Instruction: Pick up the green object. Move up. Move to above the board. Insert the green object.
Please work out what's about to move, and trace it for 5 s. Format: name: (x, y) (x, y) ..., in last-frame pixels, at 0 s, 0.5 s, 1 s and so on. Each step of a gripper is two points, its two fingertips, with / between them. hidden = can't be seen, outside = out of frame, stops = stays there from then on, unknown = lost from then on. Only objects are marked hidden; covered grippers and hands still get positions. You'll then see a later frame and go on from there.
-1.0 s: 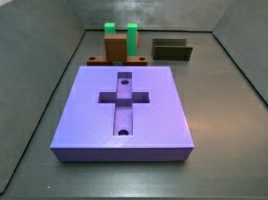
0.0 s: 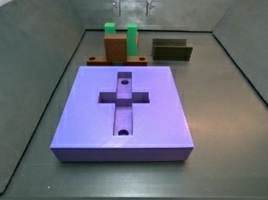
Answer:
green U-shaped block: (121, 40) (121, 40) (121, 40) (124, 38) (122, 38) (122, 39) (122, 38) (120, 4) hidden hidden hidden
gripper: (146, 15)/(120, 15) (151, 23)/(125, 22) (149, 34)/(124, 32) (141, 37)/(130, 36) (139, 36)/(127, 36) (139, 38)/(127, 37) (139, 35)/(128, 34) outside outside outside outside

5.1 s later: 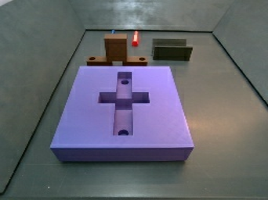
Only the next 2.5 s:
green U-shaped block: hidden hidden (125, 43) (129, 74) (123, 80) (123, 90)
gripper: outside outside (161, 40)/(139, 40) (159, 74)/(138, 73) (151, 76)/(131, 76) (150, 86)/(131, 86)

